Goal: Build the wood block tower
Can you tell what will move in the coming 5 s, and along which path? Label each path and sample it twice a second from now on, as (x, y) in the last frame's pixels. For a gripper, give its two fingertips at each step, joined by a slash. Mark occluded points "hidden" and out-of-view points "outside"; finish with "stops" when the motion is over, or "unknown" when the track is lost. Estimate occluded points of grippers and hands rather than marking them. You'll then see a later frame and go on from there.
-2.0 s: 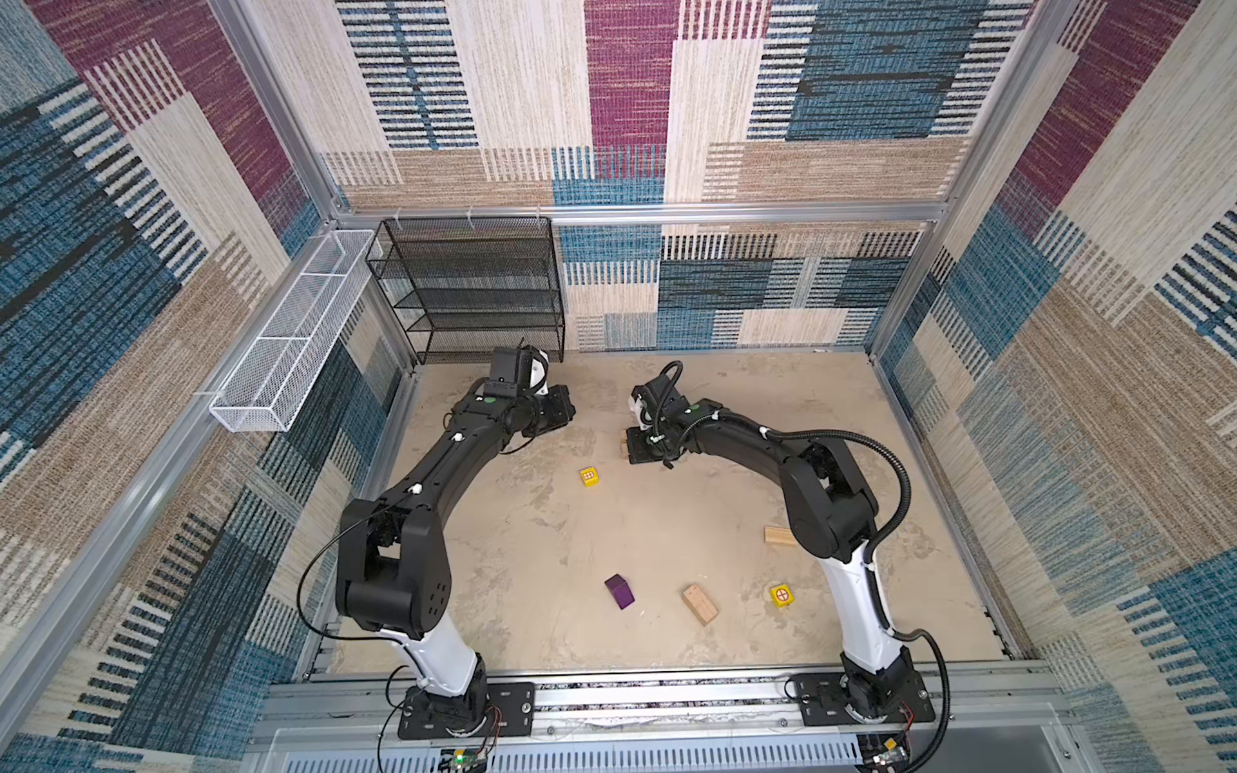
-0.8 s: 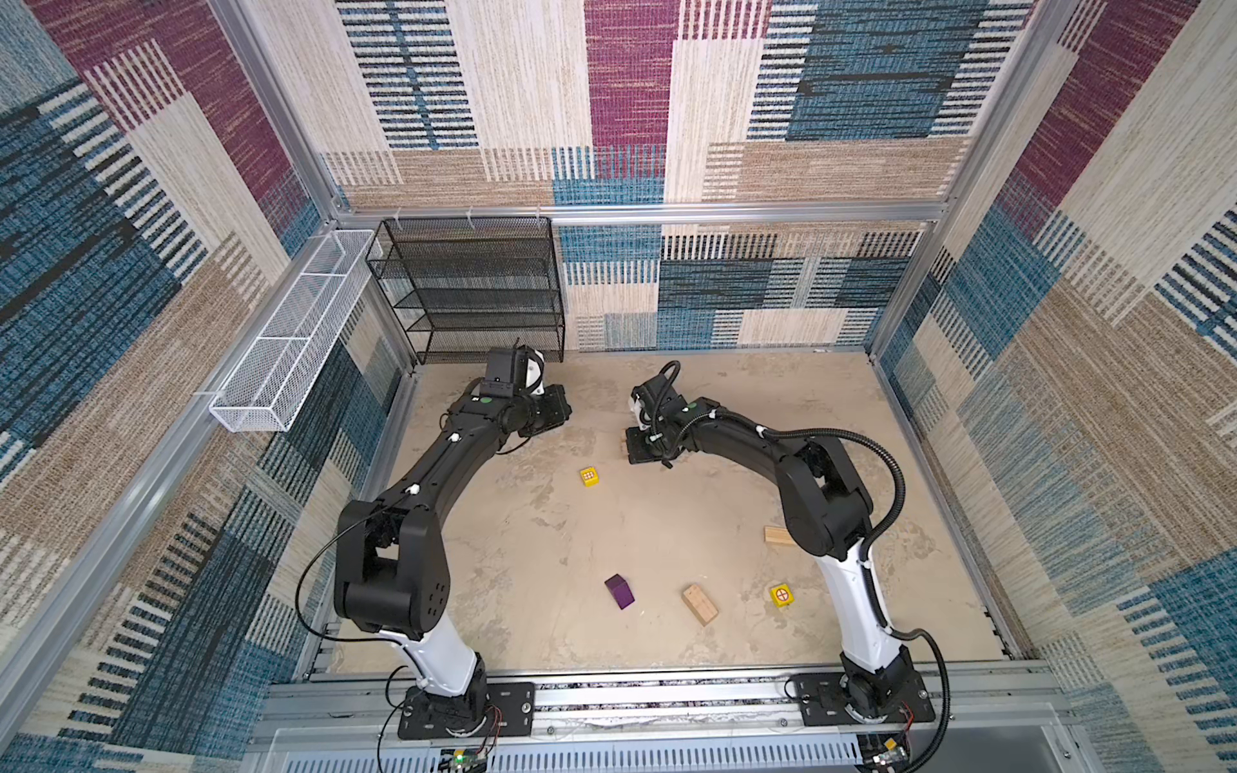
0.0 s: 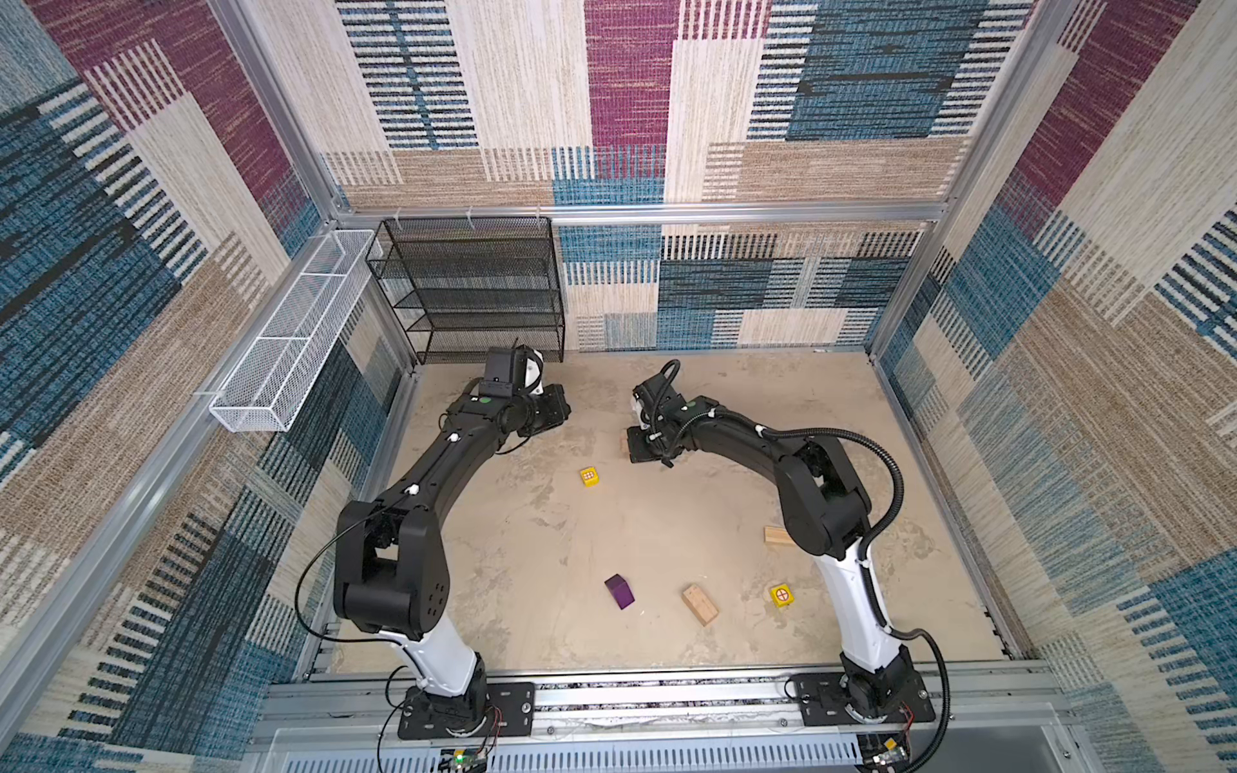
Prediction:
robot's left gripper: (568, 410)/(569, 409) (568, 410)/(569, 409) (568, 410)/(569, 409) (568, 409)/(569, 409) (567, 409)/(568, 409) (567, 409)/(567, 409) (565, 408)/(566, 407) (550, 401)/(554, 400) (527, 470)/(558, 468) (551, 511)/(594, 527) (565, 519)/(606, 538)
robot's right gripper: (635, 452)/(636, 452) (638, 454)/(639, 454) (640, 455)/(641, 455) (641, 454)/(642, 454) (641, 452)/(642, 452) (643, 452)/(644, 452) (643, 441)/(644, 441) (669, 433)/(670, 432) (698, 480)/(737, 478) (712, 529)/(752, 530) (701, 565)/(731, 564)

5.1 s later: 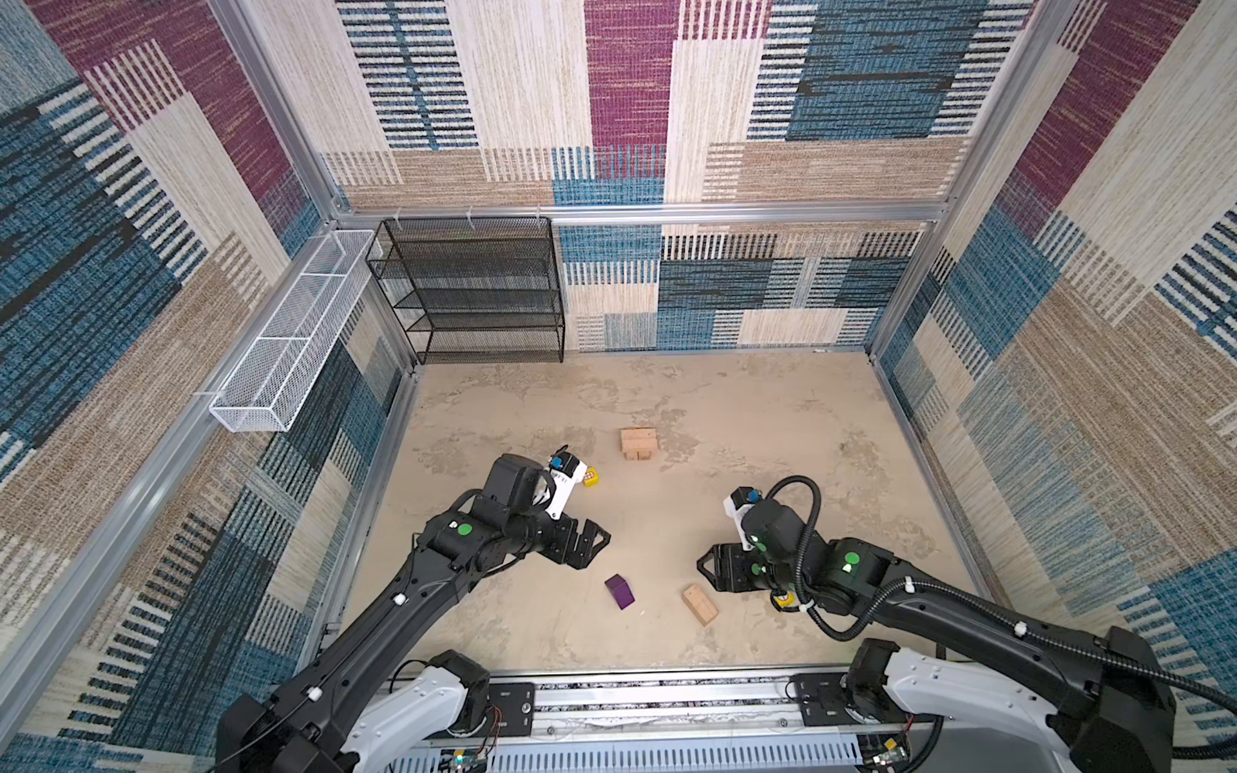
plain wooden block: (700, 603) (700, 603) hidden hidden hidden hidden hidden hidden hidden (640, 428) (638, 434)
robot's left gripper: (566, 519)/(608, 538) (575, 524)/(616, 540) (568, 528)/(610, 546) (565, 528)/(608, 546) (562, 526)/(605, 544) (548, 513)/(593, 532) (542, 508)/(588, 526) stops
robot's right gripper: (698, 568)/(727, 566) (686, 586)/(712, 576) (682, 599)/(708, 585) (689, 614)/(710, 603) (692, 609)/(702, 604) (664, 532)/(678, 529) (647, 441)/(661, 441) (649, 451)/(656, 439) (641, 421)/(643, 408) (643, 432)/(642, 420) (646, 438)/(645, 426)

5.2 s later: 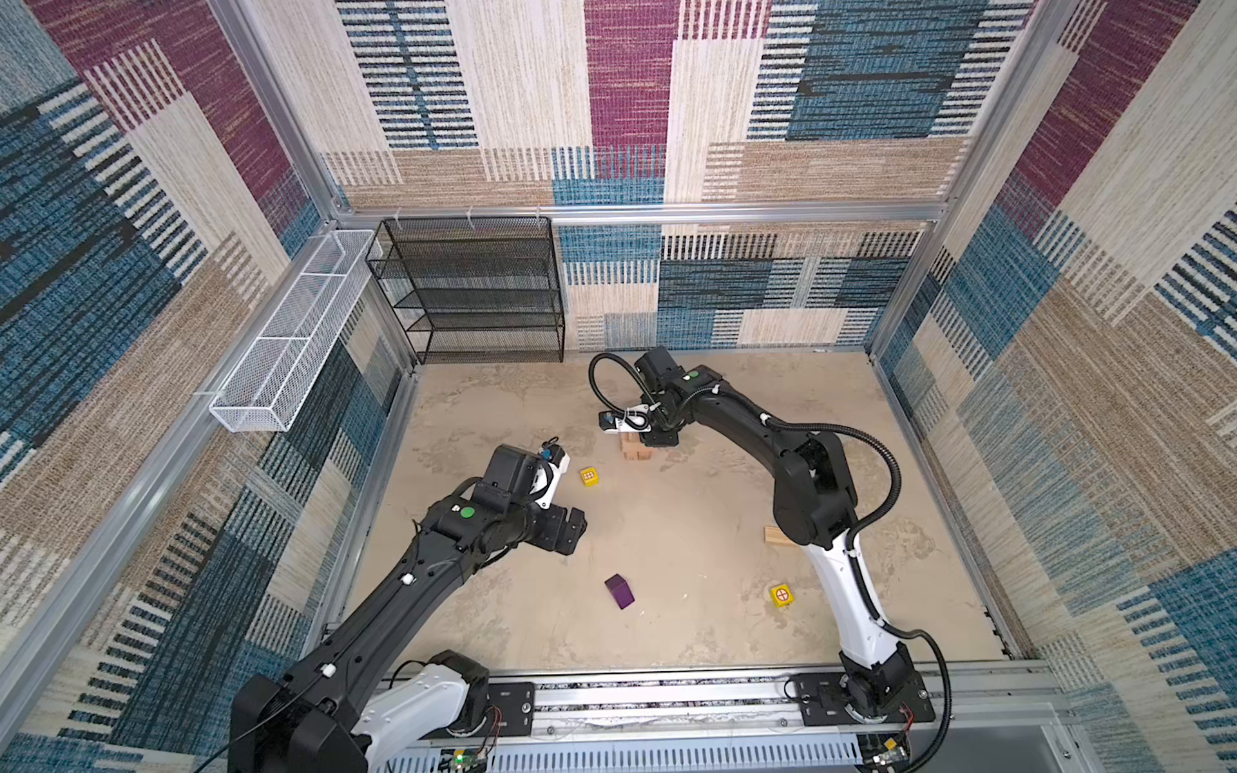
robot's left gripper: (539, 511)/(584, 527) (539, 511)/(584, 526) (539, 510)/(584, 526) (538, 509)/(583, 524) (537, 498)/(582, 513) (556, 472)/(601, 486) (600, 458)/(643, 486) (653, 460)/(692, 503) (662, 475)/(699, 518) (651, 480)/(686, 526) (643, 476)/(679, 523)
robot's right gripper: (644, 440)/(642, 428) (642, 442)/(640, 430) (640, 444)/(638, 420) (634, 419)/(638, 394) (644, 438)/(663, 417) (673, 415)/(710, 399) (701, 432)/(749, 426) (747, 508)/(798, 518) (761, 507)/(811, 524) (762, 522)/(812, 538) (762, 521)/(809, 532)

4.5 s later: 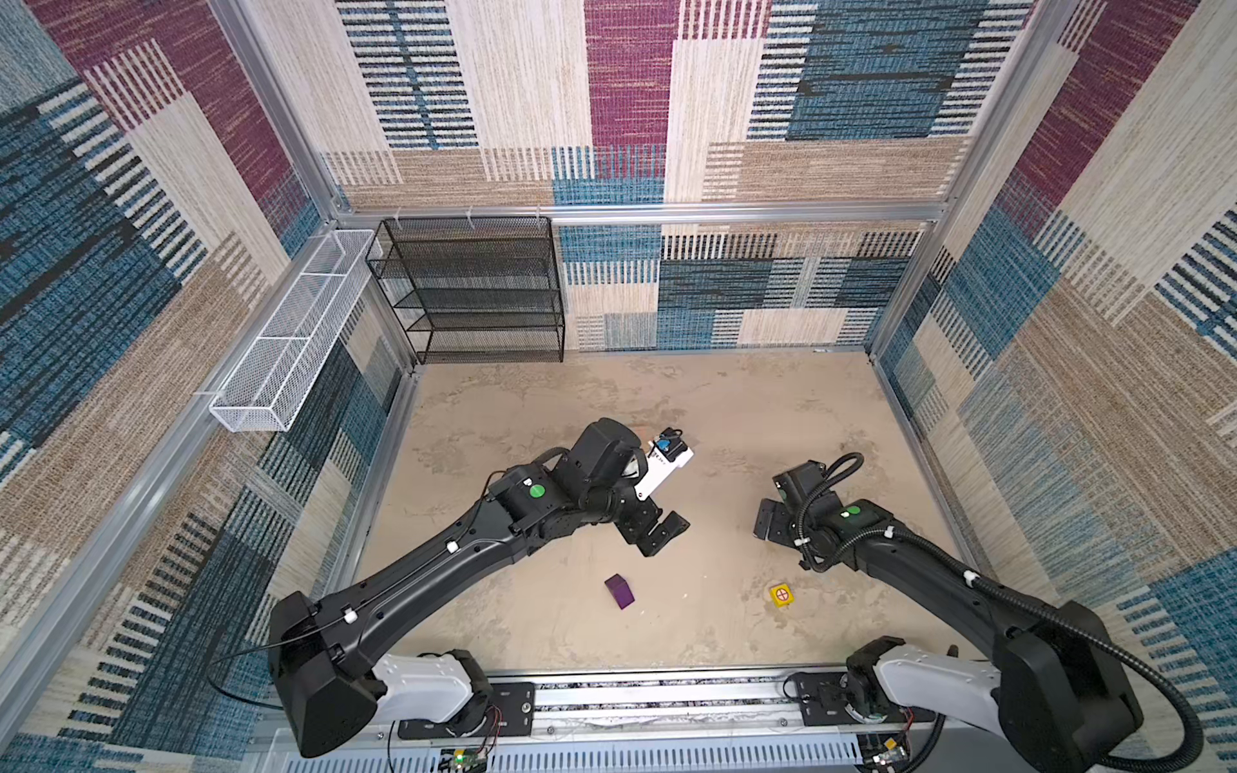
robot's left gripper: (651, 480)/(686, 526) (643, 476)/(679, 523) (644, 477)/(679, 524) (642, 478)/(678, 524) (642, 478)/(678, 524) (640, 476)/(677, 522) (637, 474)/(674, 519) (630, 472)/(662, 505) (601, 453)/(627, 467) (583, 443)/(602, 451) (575, 440)/(598, 449)
robot's right gripper: (762, 522)/(812, 538) (762, 521)/(809, 532) (761, 530)/(803, 540) (762, 533)/(798, 540) (764, 536)/(795, 542) (764, 535)/(795, 541) (768, 526)/(799, 532) (763, 506)/(793, 512) (706, 453)/(736, 456) (652, 430)/(680, 429) (632, 421)/(660, 420)

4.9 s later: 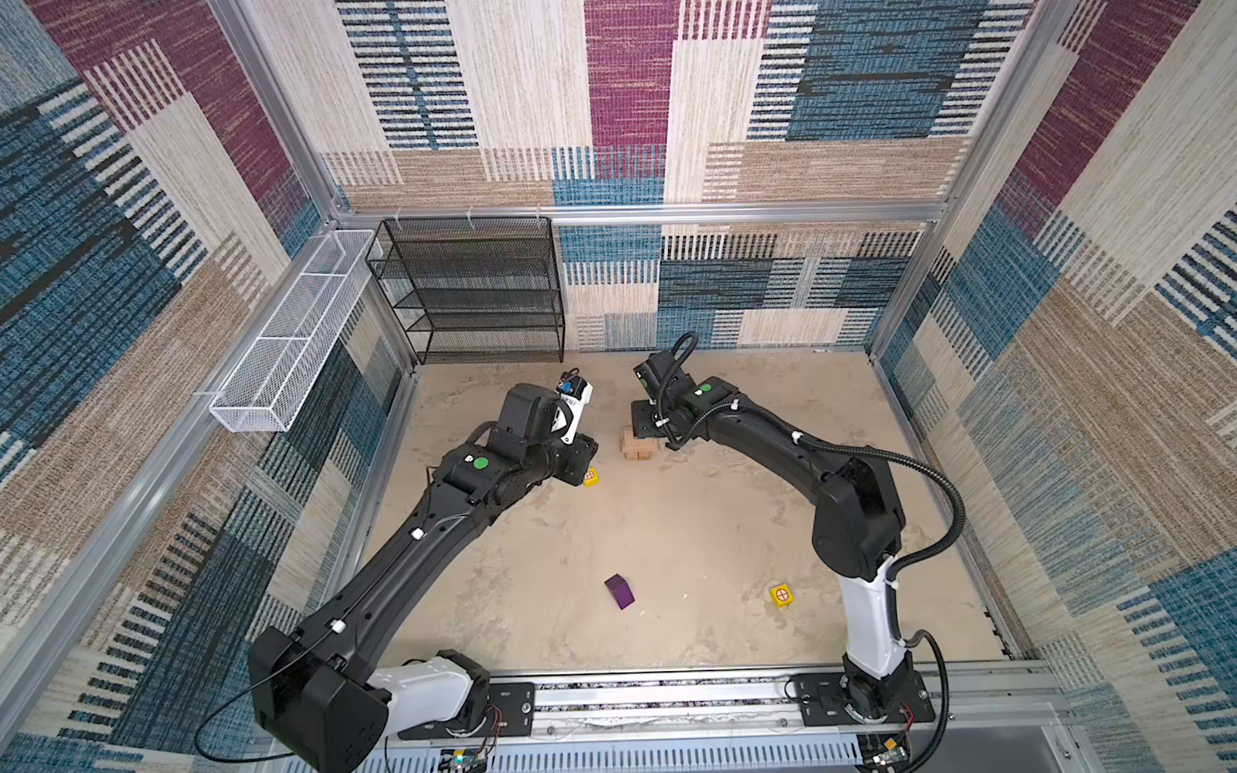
robot's left gripper: (577, 440)/(597, 448) (566, 437)/(605, 451) (564, 437)/(604, 451) (563, 436)/(604, 451) (565, 437)/(604, 451) (564, 436)/(603, 450) (563, 436)/(602, 450) (563, 436)/(600, 450) (561, 436)/(599, 449) (561, 435)/(598, 448) (552, 432)/(573, 437)

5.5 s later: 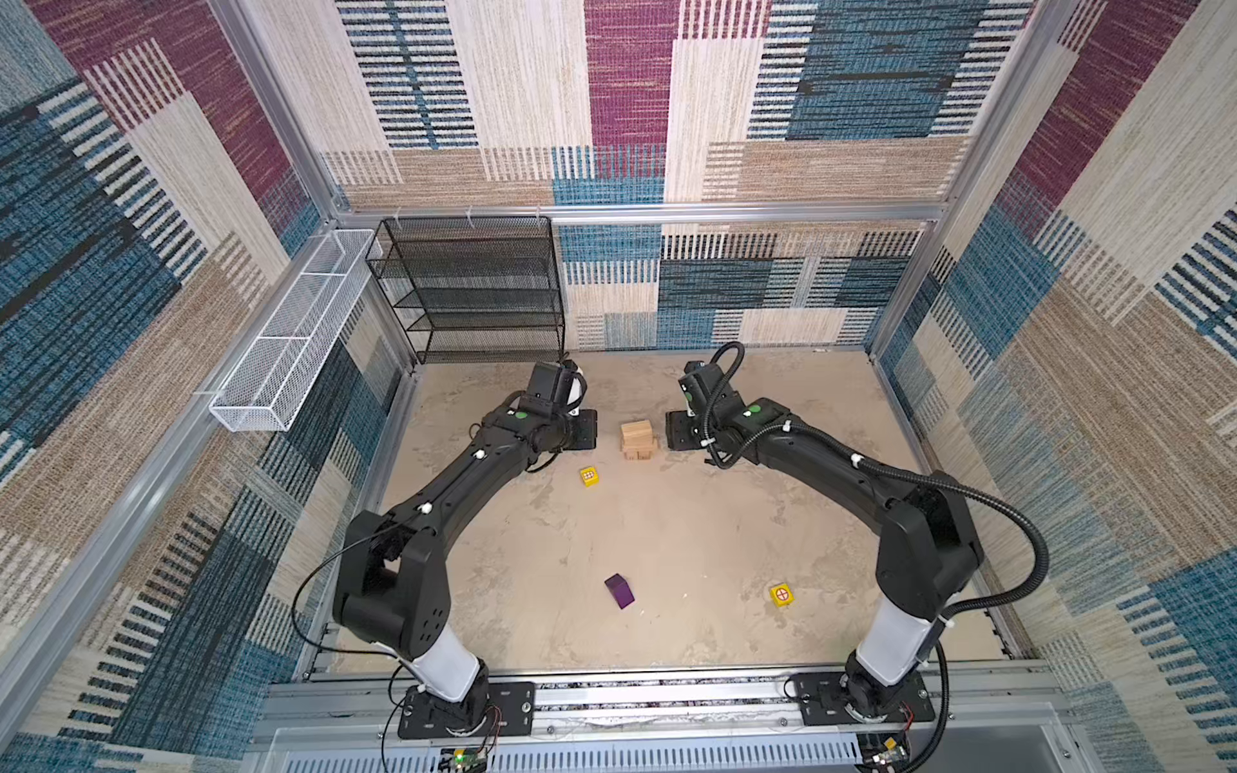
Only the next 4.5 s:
robot's left gripper: (589, 431)/(590, 431) (610, 427)/(611, 427) (616, 431)/(617, 430) (618, 429)/(620, 429) (621, 429)/(622, 429) (622, 427)/(623, 427) (622, 426)/(623, 425) (612, 426)/(613, 426) stops
robot's right gripper: (667, 431)/(698, 428) (675, 437)/(707, 433) (677, 434)/(709, 429) (677, 434)/(709, 429) (676, 434)/(708, 430) (674, 435)/(705, 430) (673, 435)/(704, 430) (683, 438)/(686, 438) (664, 433)/(665, 433) (659, 435)/(659, 435)

